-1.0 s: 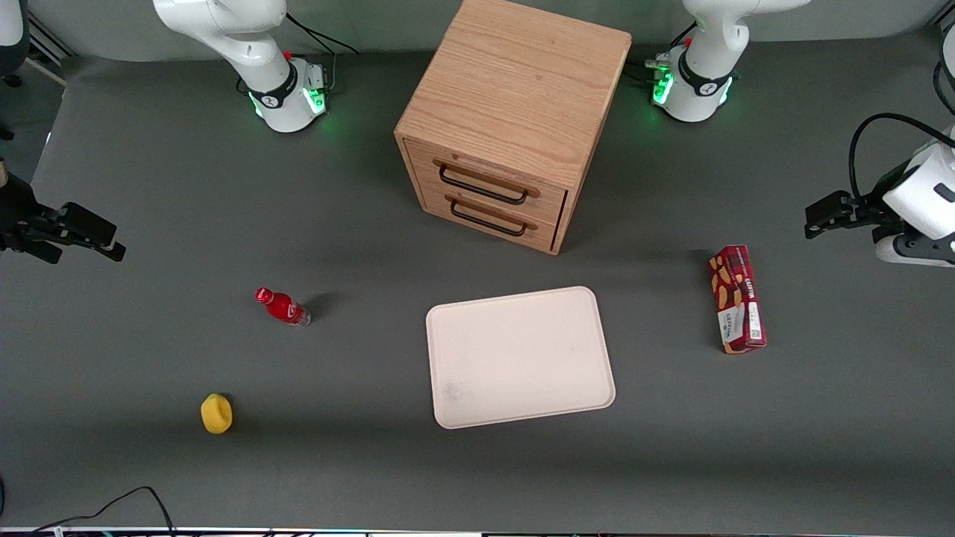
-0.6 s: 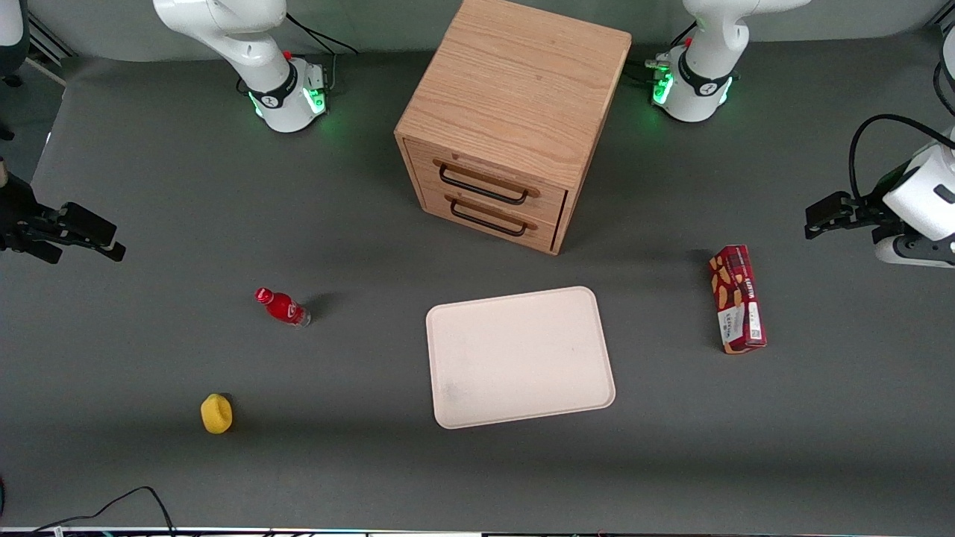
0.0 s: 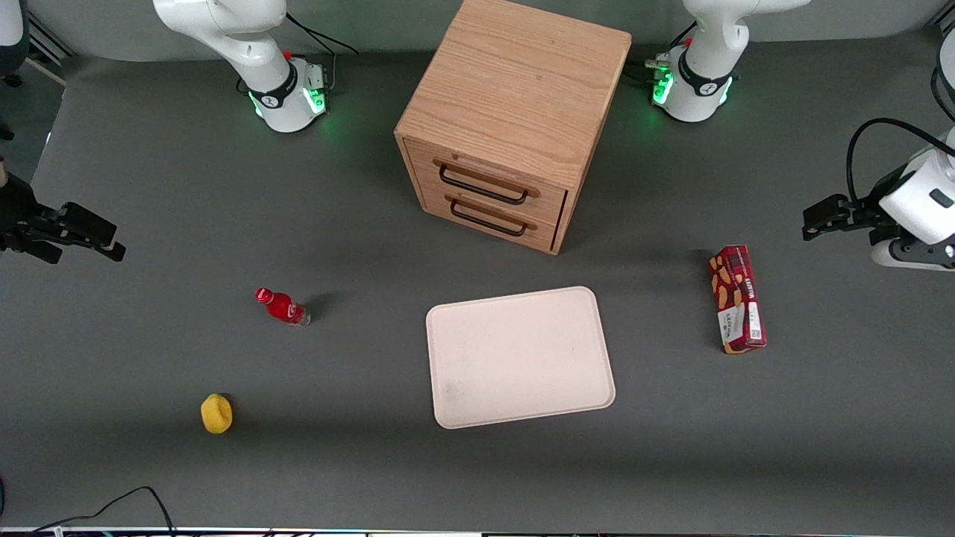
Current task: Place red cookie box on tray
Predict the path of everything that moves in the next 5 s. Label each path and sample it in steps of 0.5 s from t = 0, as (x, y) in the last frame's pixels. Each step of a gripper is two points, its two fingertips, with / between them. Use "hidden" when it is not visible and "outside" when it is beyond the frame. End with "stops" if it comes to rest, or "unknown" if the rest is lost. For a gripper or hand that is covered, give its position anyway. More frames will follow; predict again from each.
red cookie box: (737, 300) (737, 300) (737, 300) (737, 300) (731, 301) (697, 310) (662, 319) (620, 327) (592, 336) (584, 338) (583, 339)
gripper: (806, 236)/(867, 240) (801, 239)/(862, 244) (784, 257)/(840, 260) (741, 303)/(786, 305) (724, 307)/(760, 309) (740, 304)/(745, 304) (715, 324)/(718, 324) (625, 334)/(628, 333) (593, 343)/(596, 342) (583, 346)/(592, 344) (589, 349)/(630, 340)

